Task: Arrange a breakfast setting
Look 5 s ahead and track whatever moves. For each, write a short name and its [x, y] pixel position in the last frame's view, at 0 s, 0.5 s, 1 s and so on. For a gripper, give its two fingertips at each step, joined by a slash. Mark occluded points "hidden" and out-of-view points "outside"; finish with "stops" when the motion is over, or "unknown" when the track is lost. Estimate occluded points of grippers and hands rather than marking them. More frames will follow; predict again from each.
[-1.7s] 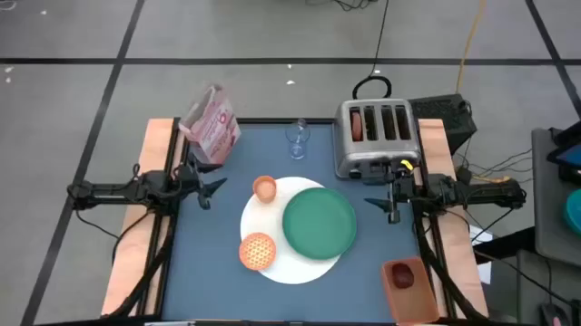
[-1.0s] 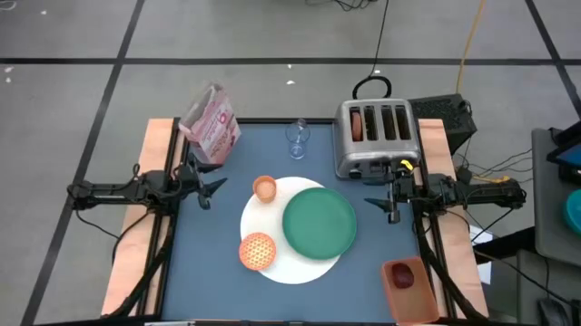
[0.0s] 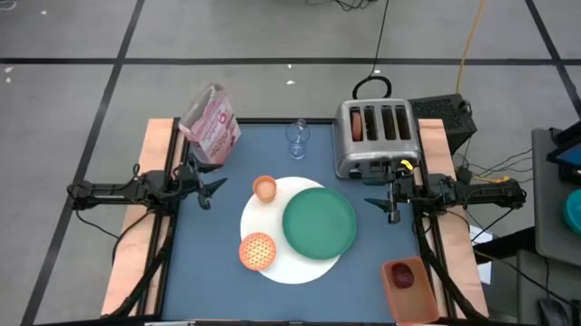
robot's left gripper: [224, 166]/[228, 179] [220, 163]/[224, 176] [208, 159]/[211, 170] [204, 165]/[207, 174] [191, 164]/[199, 171] [189, 156]/[199, 164] [188, 157]/[200, 164] [181, 150]/[200, 159] [182, 147]/[202, 157] [185, 151]/[206, 158] [192, 156]/[212, 163]

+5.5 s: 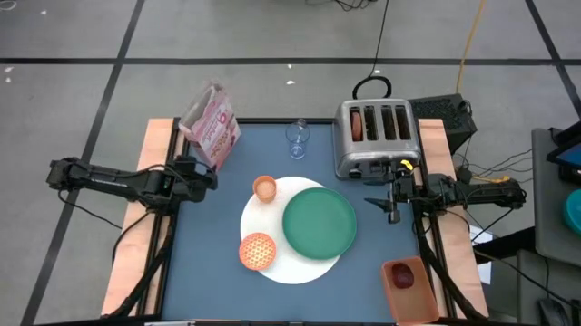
pink cereal box: [212, 128] [212, 128] [212, 128] [212, 128] [213, 127] [214, 125] [215, 124] [219, 120] [227, 114] stops
robot's left gripper: [197, 159]/[216, 165] [193, 155]/[214, 159] [192, 152]/[213, 155] [197, 152]/[219, 156] [203, 151]/[222, 155] [208, 152]/[218, 154] [210, 151]/[218, 153] [214, 148]/[223, 150] [218, 143]/[227, 145] stops

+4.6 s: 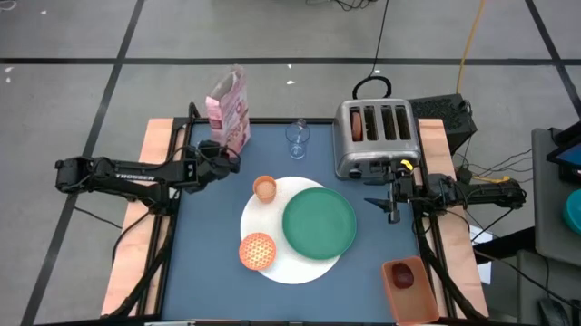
pink cereal box: [229, 113] [228, 112] [227, 110] [236, 110] [242, 113] [244, 114] [243, 114] [247, 114] [252, 113] [257, 112] [264, 110]
robot's left gripper: [220, 144]/[227, 146] [219, 142]/[226, 144] [222, 138]/[228, 140] [233, 137]/[238, 140] [238, 143]/[242, 146] [238, 144]/[243, 147] [238, 144]/[243, 147] [238, 144]/[243, 147] [245, 146]/[249, 149] [254, 145]/[257, 148] [255, 144]/[258, 148]
robot's right gripper: [363, 200]/[363, 187] [363, 200]/[363, 187] [363, 200]/[363, 187] [364, 199]/[363, 186] [365, 198]/[365, 183] [372, 204]/[369, 184] [372, 202]/[369, 183] [370, 190]/[370, 170] [372, 187]/[370, 169] [370, 186]/[367, 168] [356, 187]/[355, 169]

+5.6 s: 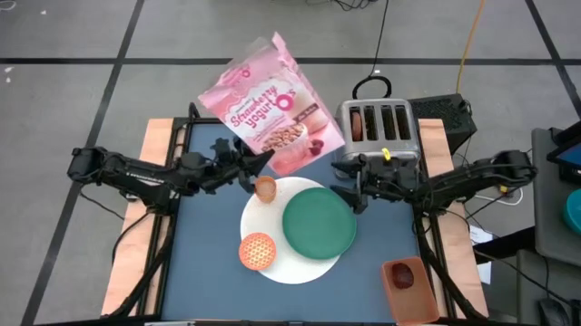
pink cereal box: [271, 108] [281, 112] [286, 116] [285, 119] [283, 120] [282, 121] [281, 122] [280, 125] [280, 128] [284, 126] [306, 117]
robot's left gripper: [272, 144]/[274, 150] [285, 147]/[286, 154] [285, 152]/[286, 160] [285, 153]/[287, 161] [284, 153]/[286, 161] [285, 154]/[287, 162] [286, 155]/[288, 163] [287, 156]/[288, 164] [287, 153]/[291, 170] [288, 156]/[292, 174] [273, 159]/[277, 177]
robot's right gripper: [330, 184]/[331, 164] [322, 185]/[322, 161] [322, 179]/[322, 154] [307, 181]/[307, 155] [305, 175]/[305, 149] [304, 173]/[305, 146] [304, 169]/[305, 149] [304, 167]/[305, 151] [303, 168]/[303, 153] [306, 162]/[308, 147] [320, 156]/[321, 141]

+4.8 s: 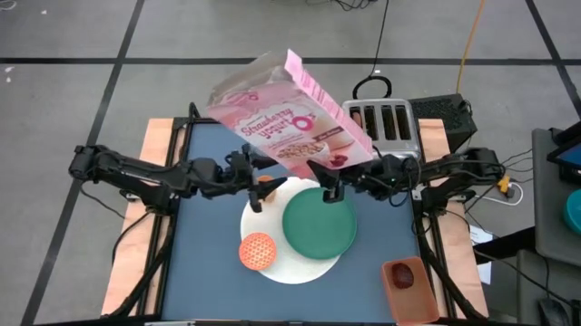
pink cereal box: [291, 120] [329, 112] [339, 129] [321, 177] [314, 200] [310, 210] [307, 216] [304, 222] stops
robot's left gripper: [282, 161]/[286, 178] [254, 153]/[261, 169] [242, 164]/[247, 177] stops
robot's right gripper: [311, 158]/[313, 143] [343, 154]/[344, 139] [353, 165]/[353, 151] [344, 195]/[340, 181] [338, 213]/[333, 199] [333, 219]/[328, 207] [333, 225]/[329, 213] stops

